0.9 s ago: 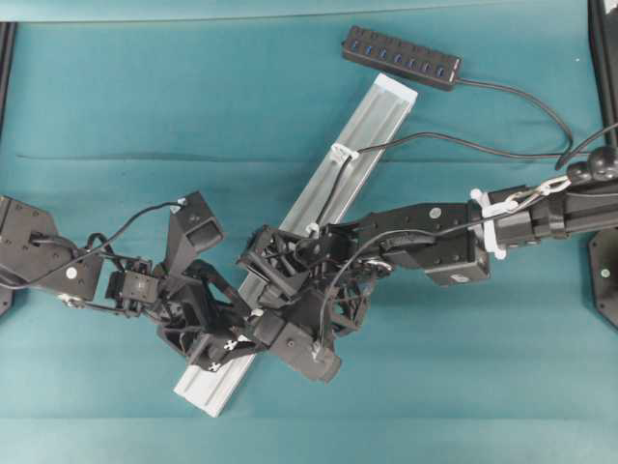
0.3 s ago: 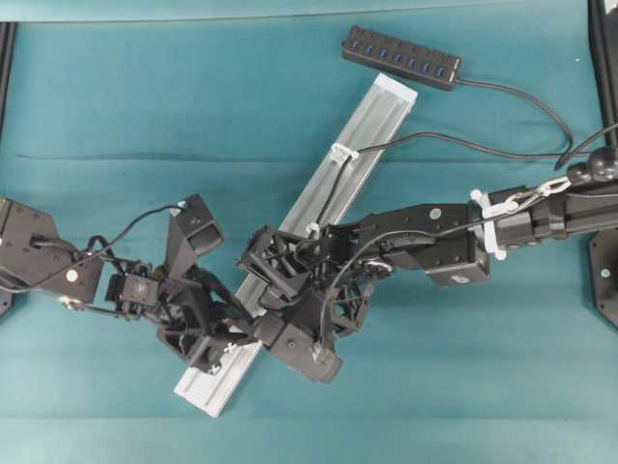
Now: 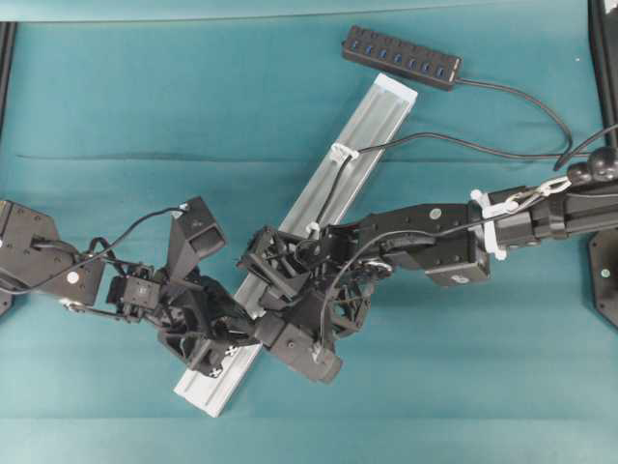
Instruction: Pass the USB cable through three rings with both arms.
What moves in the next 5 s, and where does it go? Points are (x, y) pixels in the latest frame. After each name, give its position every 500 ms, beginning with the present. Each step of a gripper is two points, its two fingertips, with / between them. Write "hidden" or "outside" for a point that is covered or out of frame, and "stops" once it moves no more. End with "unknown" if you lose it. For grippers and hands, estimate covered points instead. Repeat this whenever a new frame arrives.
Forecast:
black USB cable: (463, 143) (463, 143) (459, 144) (454, 144) (448, 145) (437, 146) (430, 146) (426, 145) stops
robot's left gripper: (261, 328)/(265, 336) (261, 328)/(265, 336) (262, 327)/(266, 335) (258, 328)/(262, 335) (237, 343)/(239, 347) (227, 356)/(229, 361) (205, 365)/(207, 369) (205, 361)/(207, 366) (195, 340)/(214, 380) (218, 289)/(225, 341) (182, 230)/(178, 286)
robot's right gripper: (268, 305)/(261, 300) (270, 304)/(263, 299) (277, 305)/(262, 294) (292, 310)/(246, 276) (284, 296)/(240, 260) (292, 287)/(248, 249) (307, 286)/(267, 243) (293, 293)/(263, 239) (255, 283)/(254, 221) (253, 276)/(256, 208) (318, 252)/(323, 183)

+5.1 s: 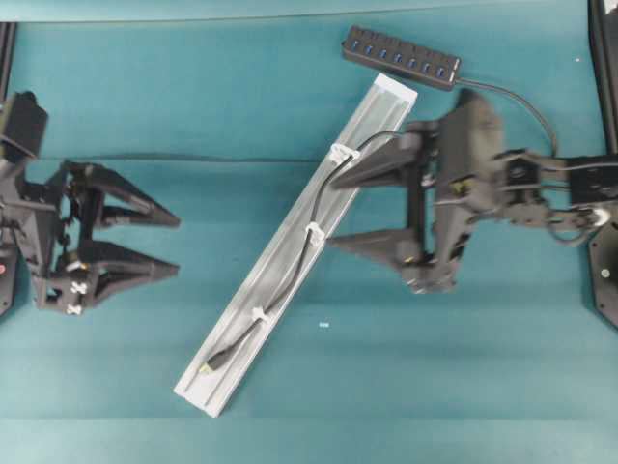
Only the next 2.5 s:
robot's left gripper: (178, 218)/(174, 275) (151, 179)/(143, 249) (102, 156)/(90, 232) (89, 148)/(79, 223) stops
robot's right gripper: (329, 247)/(335, 177) (406, 222)/(409, 149) (493, 217)/(493, 147) (522, 224)/(520, 156) (526, 228)/(524, 160) (531, 220)/(529, 152)

